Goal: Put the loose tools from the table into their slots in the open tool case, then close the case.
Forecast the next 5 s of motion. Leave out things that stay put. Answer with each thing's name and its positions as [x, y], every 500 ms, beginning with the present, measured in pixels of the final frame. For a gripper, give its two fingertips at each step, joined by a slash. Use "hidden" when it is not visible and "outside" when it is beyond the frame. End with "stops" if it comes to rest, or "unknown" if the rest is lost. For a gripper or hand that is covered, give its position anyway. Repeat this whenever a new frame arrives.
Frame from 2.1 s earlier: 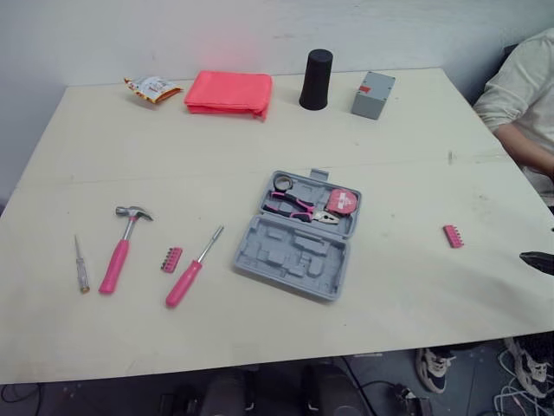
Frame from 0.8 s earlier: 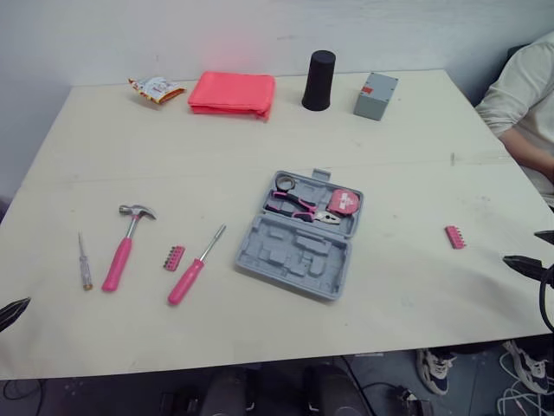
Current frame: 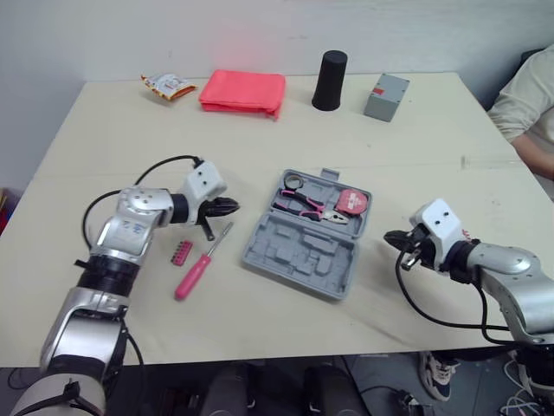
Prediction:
grey tool case: [308, 235] [309, 234] [306, 244] [314, 270] [313, 275] [313, 275] [313, 275] [307, 277] [302, 276] [307, 276] [308, 276]
clear tester screwdriver: hidden [95, 253] [94, 254] [97, 251] [97, 251] [96, 251] [94, 253] [84, 263] [79, 266] [85, 259] [88, 255]
pink-handled hammer: hidden [136, 238] [134, 239] [138, 237] [138, 237] [137, 237] [135, 238] [126, 245] [121, 248] [128, 243] [129, 242]
pink bit holder: [181, 253] [183, 252] [181, 253] [184, 251] [184, 251] [183, 251] [183, 253] [175, 258] [170, 261] [176, 256] [177, 256]
left gripper: [237, 203]/[240, 207] [264, 205]/[267, 209] [266, 224]/[267, 228] [264, 260]/[265, 264] [263, 265]/[264, 269] [258, 264]/[261, 268] [109, 271]/[133, 286] outside [11, 283]/[31, 287] [57, 269]/[98, 267] [76, 263]/[112, 259]
right gripper: [383, 237]/[387, 233] [357, 241]/[360, 238] [355, 245]/[358, 243] [357, 262]/[360, 258] [357, 264]/[361, 262] [368, 263]/[370, 260] [483, 278]/[505, 257] [547, 273]/[552, 251] [492, 248]/[516, 221] [349, 224]/[352, 177] [304, 231]/[294, 173]

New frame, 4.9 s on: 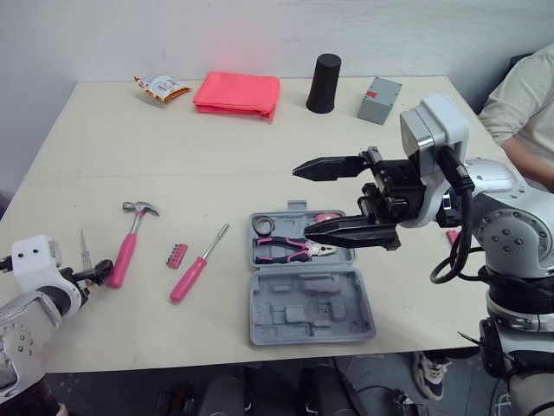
grey tool case: [308, 276] [309, 276] [310, 276] [310, 276] [311, 275] [316, 275] [321, 274] [325, 274] [324, 274] stops
clear tester screwdriver: [86, 257] [96, 246] [106, 234] [178, 240] [280, 261] [292, 266] [304, 272] [312, 275] [312, 276] [306, 275] [306, 273]
pink-handled hammer: [129, 242] [131, 241] [132, 240] [133, 240] [133, 240] [136, 238] [139, 236] stops
left gripper: [73, 265]/[111, 261] [90, 253]/[116, 251] [107, 240]/[121, 242] [174, 242]/[180, 248] [264, 257]/[266, 268] [273, 262]/[276, 272] [283, 266]/[285, 276] [290, 269]/[292, 279] [292, 270]/[294, 280] [288, 267]/[291, 281] [292, 253]/[296, 280]
right gripper: [303, 231]/[293, 172] [309, 232]/[301, 176] [314, 232]/[309, 180] [332, 255]/[328, 207] [352, 289]/[351, 244] [352, 291]/[353, 246] [352, 293]/[355, 249] [351, 294]/[356, 251] stops

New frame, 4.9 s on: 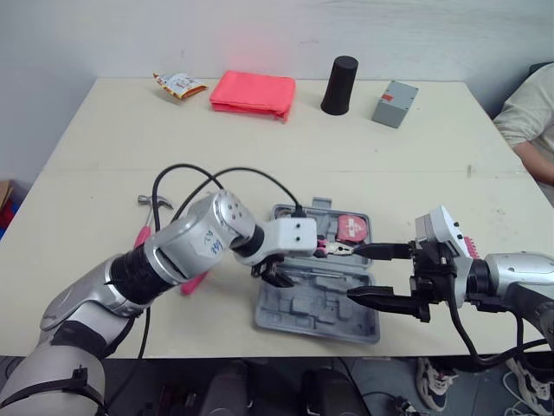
grey tool case: [319, 273] [319, 273] [319, 273] [320, 273] [320, 274] [318, 275] [314, 274] [310, 274] [306, 273] [309, 273] [312, 274]
clear tester screwdriver: [306, 273] [306, 273] [306, 273] [307, 273] [307, 275] [306, 275] [302, 275] [299, 275] [295, 276] [298, 275] [300, 275]
pink-handled hammer: [143, 234] [143, 234] [143, 234] [145, 233] [146, 235] [141, 237] [136, 240] [132, 243] [127, 246] [130, 237] [133, 228]
left gripper: [289, 254]/[293, 285] [304, 250]/[306, 259] [298, 267]/[299, 273] [302, 267]/[304, 273] [302, 266]/[304, 271] [299, 248]/[301, 255] [221, 250]/[235, 261] [143, 251]/[169, 266] [66, 253]/[102, 272] [85, 245]/[115, 259] [103, 237]/[127, 246]
right gripper: [346, 294]/[352, 250] [347, 297]/[353, 256] [351, 296]/[360, 256] [352, 298]/[361, 258] [354, 297]/[363, 258] [362, 289]/[376, 250] [407, 278]/[426, 244] [452, 267]/[475, 237] [497, 256]/[525, 231] [438, 253]/[456, 219] [379, 251]/[387, 208]

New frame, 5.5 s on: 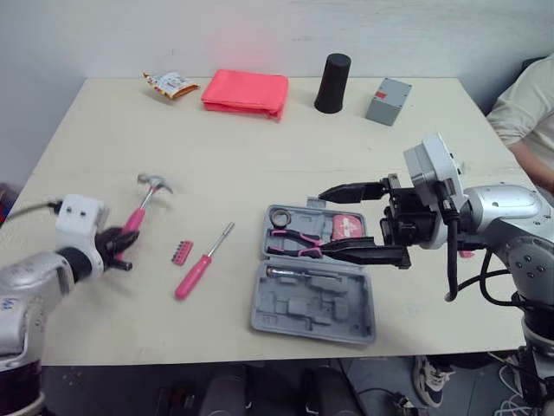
grey tool case: [315, 274] [313, 275] [315, 274] [320, 274] [324, 273] [326, 272] [325, 273] [325, 273] [325, 273] stops
clear tester screwdriver: [303, 275] [301, 276] [303, 275] [308, 275] [313, 273] [316, 272] [313, 274] [313, 274] [314, 274] [317, 270] [317, 270]
pink-handled hammer: [136, 218] [268, 231] [305, 283] [319, 296] [322, 290] [325, 288] [325, 292] [325, 292] [325, 292] [328, 288] [328, 287]
pink bit holder: [182, 253] [180, 255] hidden hidden hidden hidden hidden [188, 250] stops
left gripper: [122, 229]/[139, 232] [248, 228]/[254, 245] [287, 276]/[290, 290] [298, 285]/[299, 301] [303, 279]/[306, 294] [305, 276]/[307, 292] [302, 250]/[304, 294] [318, 275]/[320, 283] [321, 289]/[323, 296] [324, 284]/[325, 290] [324, 279]/[325, 286]
right gripper: [319, 249]/[318, 197] [364, 280]/[364, 232] [381, 305]/[380, 259] [380, 307]/[381, 261] [382, 309]/[384, 263] [385, 312]/[389, 267] [387, 311]/[394, 267] [391, 315]/[397, 271] [391, 310]/[399, 269] [389, 317]/[396, 275] [389, 316]/[396, 274]

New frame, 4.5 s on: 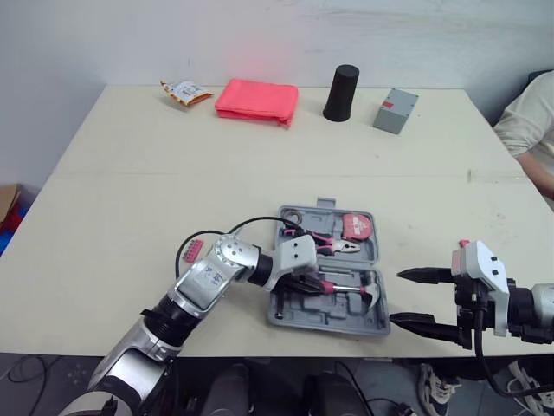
left gripper: [324, 284]/[325, 290] [324, 279]/[325, 286] [325, 281]/[327, 287] [315, 247]/[317, 254] [208, 237]/[223, 256] [56, 262]/[92, 277] [39, 268]/[79, 277] [104, 259]/[141, 271] [159, 252]/[191, 265] [171, 250]/[191, 258] [177, 249]/[187, 257]
right gripper: [389, 317]/[396, 275] [389, 316]/[396, 274] [389, 318]/[396, 276] [396, 307]/[406, 267] [443, 289]/[462, 255] [510, 281]/[530, 254] [485, 278]/[497, 246] [399, 275]/[403, 230] [331, 273]/[328, 217] stops

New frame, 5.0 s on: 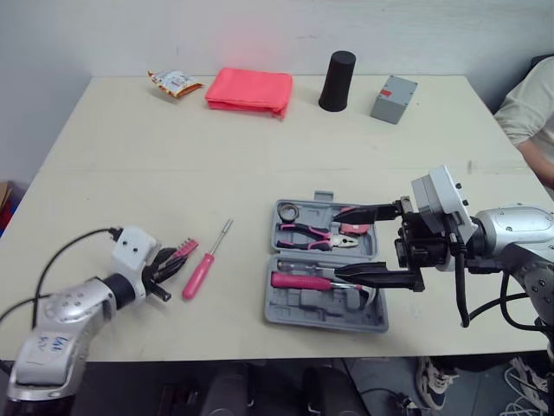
pink bit holder: [183, 250] [250, 291] [283, 301] [289, 296] [288, 294] [290, 294] [290, 295] [288, 296] [285, 296] stops
left gripper: [177, 249]/[187, 257] [241, 286]/[246, 296] [274, 296]/[275, 306] [279, 290]/[282, 304] [275, 276]/[279, 311] [289, 276]/[293, 290] [292, 286]/[294, 292] [274, 279]/[279, 287] [196, 241]/[213, 260] [135, 240]/[165, 254] [203, 179]/[230, 211]
right gripper: [333, 272]/[332, 218] [345, 306]/[341, 251] [349, 318]/[345, 263] [348, 314]/[346, 262] [348, 312]/[347, 262] [347, 308]/[348, 259] [348, 305]/[350, 258] [359, 300]/[366, 256] [406, 281]/[428, 250] [464, 276]/[500, 260] [446, 246]/[486, 240]

